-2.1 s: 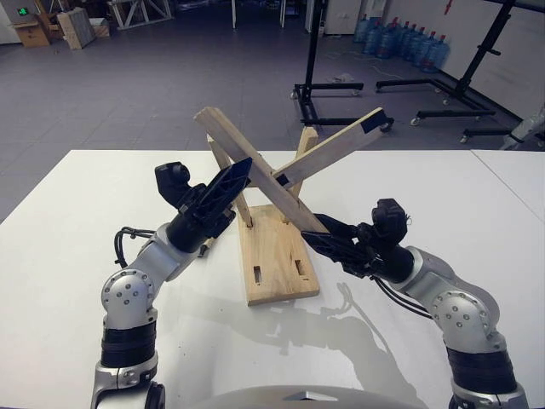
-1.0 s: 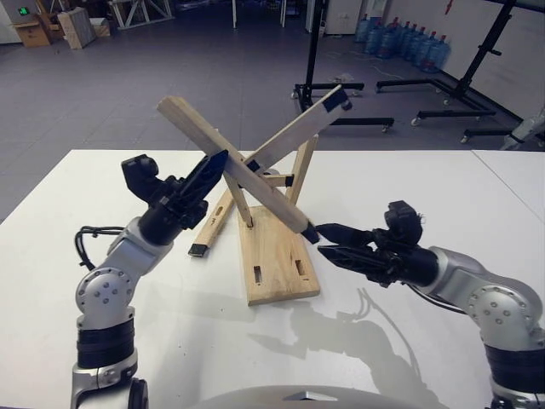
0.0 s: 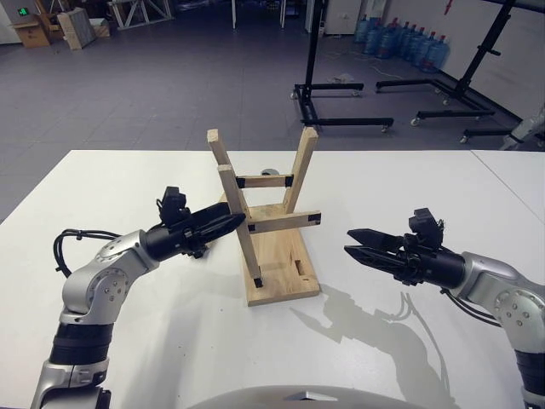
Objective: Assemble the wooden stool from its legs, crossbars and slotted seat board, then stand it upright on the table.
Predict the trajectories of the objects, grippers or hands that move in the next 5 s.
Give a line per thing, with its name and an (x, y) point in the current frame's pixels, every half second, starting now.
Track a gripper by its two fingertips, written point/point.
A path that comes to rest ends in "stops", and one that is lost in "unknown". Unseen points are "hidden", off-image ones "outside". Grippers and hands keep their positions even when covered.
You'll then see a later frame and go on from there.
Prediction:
wooden stool leg: (242, 225) (245, 226) (248, 240) (249, 251) (249, 251) (249, 251) (249, 251) (249, 251) (249, 251) (253, 254) (255, 255)
wooden crossbar with black-marked ends: (284, 222) (287, 226) (291, 239) (294, 248) (294, 248) (294, 248) (294, 248) (294, 248) (294, 248) (298, 250) (299, 251)
wooden stool leg: (215, 220) (215, 220) (215, 220) (215, 220) (215, 220) (214, 220) (174, 169) (232, 149) (286, 151) (299, 148) (297, 152)
left gripper: (232, 203)/(246, 216) (238, 205)/(252, 221) (242, 236)/(253, 255) (241, 267)/(251, 291) (198, 226)/(221, 235) (196, 232)/(214, 239) (162, 195)/(181, 194) (198, 185)/(213, 191) (234, 186)/(245, 199) (249, 194)/(258, 211) (251, 197)/(259, 217)
right gripper: (347, 232)/(344, 247) (345, 231)/(342, 247) (343, 231)/(339, 249) (342, 230)/(336, 247) (344, 233)/(335, 249) (334, 244)/(326, 262) (342, 226)/(333, 242) (329, 169)/(329, 184) (306, 143)/(311, 155) (311, 150)/(305, 160) (311, 149)/(297, 158)

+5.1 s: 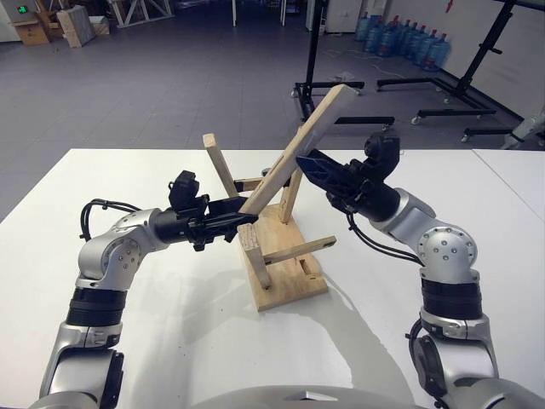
slotted wooden seat board: (280, 256) (281, 258) (280, 259) (280, 259) (278, 261) (274, 265) (271, 269) (269, 271) stops
wooden stool leg: (255, 255) (258, 258) (261, 259) (261, 259) (251, 260) (232, 263) (223, 266) (219, 267) (219, 267) (216, 267) (213, 265)
wooden crossbar with black-marked ends: (299, 251) (302, 252) (304, 252) (304, 252) (297, 257) (283, 267) (276, 273) (273, 276) (273, 276) (271, 275) (268, 273)
wooden stool leg: (295, 153) (299, 163) (313, 165) (335, 183) (341, 220) (343, 240) (346, 247) (346, 256) (340, 260) (332, 265) (328, 268)
wooden stool leg: (295, 175) (293, 176) (292, 176) (292, 176) (298, 179) (307, 187) (309, 191) (310, 193) (310, 193) (307, 193) (305, 193)
wooden crossbar with black-taped ends: (261, 183) (260, 184) (260, 185) (260, 185) (263, 187) (269, 191) (270, 195) stops
left gripper: (250, 198)/(259, 217) (253, 206)/(261, 225) (252, 206)/(260, 226) (240, 221)/(253, 242) (222, 242)/(244, 265) (212, 235)/(235, 256) (210, 231)/(233, 247) (209, 230)/(233, 244) (212, 229)/(235, 245) stops
right gripper: (311, 149)/(295, 158) (316, 151)/(300, 153) (329, 148)/(312, 156) (346, 163)/(332, 179) (344, 201)/(337, 218) (343, 220)/(340, 241) (341, 228)/(343, 253) (339, 238)/(344, 264) (333, 242)/(338, 269) (325, 248)/(328, 276) (320, 251)/(323, 280)

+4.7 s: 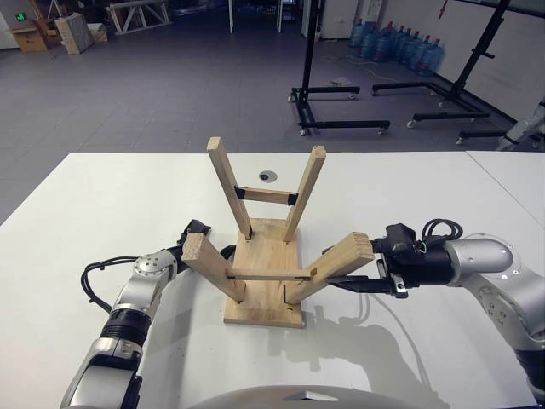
slotted wooden seat board: (267, 271) (265, 270) (264, 269) (263, 266) (265, 264) (269, 262) (273, 259) (277, 244) stops
wooden stool leg: (214, 267) (213, 263) (213, 261) (210, 257) (215, 255) (222, 252) (229, 250) (257, 235) (264, 232) stops
wooden crossbar with black-marked ends: (269, 274) (267, 272) (267, 270) (264, 267) (268, 264) (273, 261) (279, 258) (298, 233) (302, 227) stops
wooden stool leg: (330, 268) (326, 268) (321, 267) (315, 264) (319, 261) (324, 258) (329, 255) (338, 221) (340, 212) stops
wooden stool leg: (230, 187) (231, 186) (231, 185) (229, 184) (232, 182) (236, 181) (239, 180) (232, 175) stops
wooden stool leg: (305, 193) (305, 193) (305, 192) (303, 190) (305, 188) (307, 186) (310, 184) (294, 168) (290, 164) stops
wooden crossbar with black-taped ends: (267, 196) (267, 195) (267, 194) (266, 192) (268, 191) (271, 189) (274, 188) (263, 176) (261, 173) stops
left gripper: (211, 228)/(238, 245) (211, 228)/(238, 246) (211, 228)/(238, 246) (210, 226)/(236, 244) (211, 231)/(237, 251) (214, 238)/(237, 260) (216, 244)/(238, 268) (225, 246)/(248, 271) (229, 244)/(253, 266) (230, 240)/(254, 263) (226, 217)/(252, 239)
right gripper: (322, 251)/(324, 280) (318, 251)/(322, 280) (313, 252)/(316, 280) (307, 249)/(310, 276) (306, 260)/(305, 287) (307, 275)/(300, 302) (308, 290)/(296, 317) (329, 258)/(314, 281) (329, 254)/(315, 281) (335, 163)/(309, 195) (350, 144)/(322, 169)

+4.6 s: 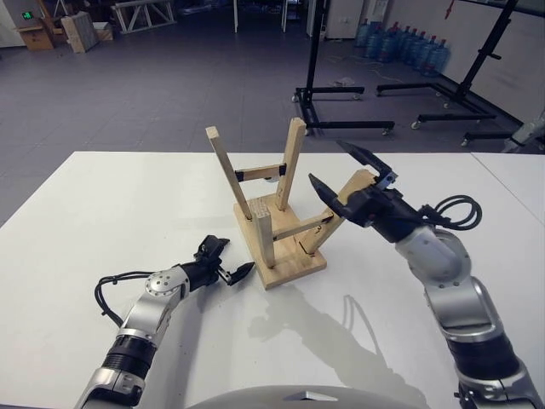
wooden stool leg: (264, 232) (264, 232) (264, 232) (264, 232) (255, 230) (250, 228) (247, 225) (243, 222) (242, 220) stops
wooden crossbar with black-marked ends: (302, 227) (302, 227) (302, 227) (302, 227) (296, 227) (290, 224) (286, 223) (283, 222) stops
wooden stool leg: (340, 212) (340, 212) (340, 212) (340, 212) (334, 212) (327, 210) (325, 209) (322, 209) (323, 210) stops
wooden stool leg: (229, 174) (228, 173) (228, 173) (227, 172) (227, 170) (223, 170) (224, 167) (225, 165) (230, 163) (235, 161) (237, 160)
wooden stool leg: (290, 164) (290, 164) (290, 163) (290, 162) (290, 162) (286, 161) (287, 160) (288, 159) (293, 159) (298, 160) (301, 160)
left gripper: (230, 239)/(255, 262) (225, 211)/(251, 234) (220, 183)/(248, 205) (224, 168)/(252, 189) (260, 175)/(289, 201) (269, 181)/(299, 209) (263, 179)/(293, 206) (257, 177)/(287, 203) stops
right gripper: (336, 141)/(308, 173) (353, 144)/(325, 168) (370, 148)/(342, 163) (382, 154)/(353, 162) (359, 160)/(331, 171) (342, 158)/(313, 175) (338, 153)/(310, 168) (335, 148)/(308, 162) (328, 149)/(303, 165) (321, 152)/(297, 172) (389, 101)/(359, 113)

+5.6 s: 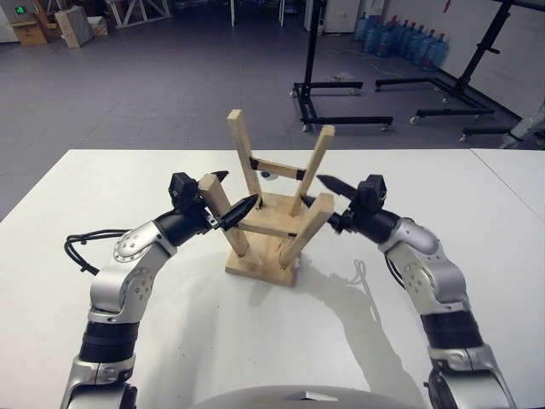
slotted wooden seat board: (267, 238) (263, 251) (262, 252) (261, 254) (255, 261) (250, 267) (250, 267) (252, 267) (256, 281) (264, 309) (267, 315)
wooden stool leg: (225, 215) (206, 210) (204, 210) (203, 215) (194, 242) (188, 264) (189, 264) (191, 263) (195, 248) (201, 241) (208, 238)
wooden crossbar with black-marked ends: (265, 228) (238, 239) (236, 239) (232, 239) (213, 236) (199, 233) (200, 233) (201, 234) (206, 229) (211, 237) (215, 242)
wooden stool leg: (307, 230) (264, 254) (263, 254) (268, 253) (291, 251) (309, 249) (310, 249) (312, 250) (318, 242) (321, 238) (319, 234)
wooden stool leg: (245, 158) (267, 165) (264, 165) (266, 167) (275, 178) (283, 187) (284, 187) (286, 187) (293, 199) (296, 226) (296, 242)
wooden stool leg: (313, 170) (327, 198) (325, 198) (312, 198) (247, 200) (195, 201) (196, 201) (198, 201) (208, 208) (219, 233) (223, 248)
wooden crossbar with black-taped ends: (278, 169) (293, 186) (291, 185) (291, 188) (290, 203) (290, 215) (291, 215) (293, 217) (299, 217) (304, 227) (304, 235)
left gripper: (229, 171)/(258, 194) (198, 173)/(230, 193) (203, 166)/(233, 186) (183, 164)/(213, 183) (150, 183)/(177, 203) (132, 207)/(157, 229) (181, 248)/(199, 277) (205, 267)/(219, 291) (211, 268)/(222, 285) (217, 281)/(227, 292) (219, 284)/(228, 289)
right gripper: (317, 176)/(301, 196) (313, 209)/(304, 239) (327, 213)/(315, 226) (317, 220)/(304, 235) (310, 240)/(298, 262) (305, 255)/(293, 284) (307, 254)/(295, 283) (307, 257)/(295, 281) (311, 261)/(300, 278) (318, 265)/(310, 281) (319, 263)/(312, 277)

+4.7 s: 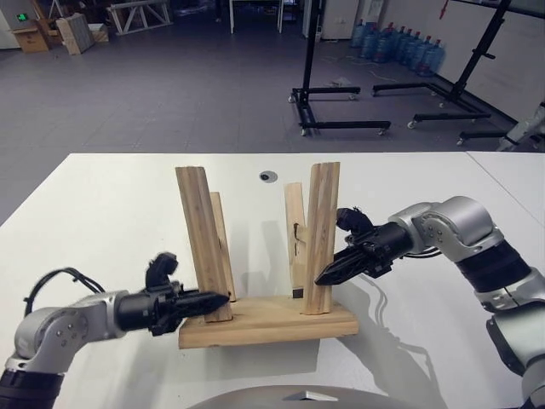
slotted wooden seat board: (267, 322) (266, 310) (265, 297) (268, 292) (268, 293) (271, 293) (275, 292) (278, 292) (290, 289) (303, 274) (271, 234)
wooden stool leg: (204, 244) (210, 234) (215, 223) (218, 219) (220, 218) (223, 218) (226, 218) (227, 219) (232, 215) (237, 205) (204, 206)
wooden crossbar with black-marked ends: (213, 245) (216, 241) (220, 237) (222, 234) (224, 234) (226, 233) (229, 233) (230, 234) (234, 237) (236, 240) (215, 244)
wooden stool leg: (321, 239) (317, 231) (314, 224) (313, 218) (315, 220) (318, 221) (320, 221) (322, 220) (333, 217) (346, 207) (294, 177)
wooden stool leg: (296, 239) (296, 244) (296, 248) (295, 247) (298, 248) (301, 248) (303, 249) (303, 249) (316, 255) (340, 262) (313, 237)
wooden stool leg: (221, 247) (224, 249) (226, 251) (228, 250) (229, 250) (231, 250) (234, 250) (235, 252) (236, 259) (237, 273) (225, 274)
wooden crossbar with black-taped ends: (305, 234) (304, 236) (303, 238) (304, 236) (306, 237) (308, 238) (310, 238) (311, 238) (324, 238) (341, 236) (304, 208)
left gripper: (221, 291)/(230, 298) (218, 279)/(227, 284) (215, 268)/(224, 269) (210, 256)/(217, 257) (193, 225)/(197, 230) (200, 241)/(205, 254) (212, 268)/(219, 291) (221, 285)/(228, 310) (223, 280)/(231, 299) (221, 264)/(231, 279) (208, 253)/(217, 253)
right gripper: (321, 267)/(314, 283) (318, 261)/(310, 274) (314, 255)/(307, 264) (321, 247)/(315, 255) (349, 241)/(344, 245) (349, 258)/(343, 268) (342, 282)/(335, 298) (338, 296)/(330, 315) (358, 304)/(352, 322) (407, 308)/(404, 331) (448, 257)/(449, 281)

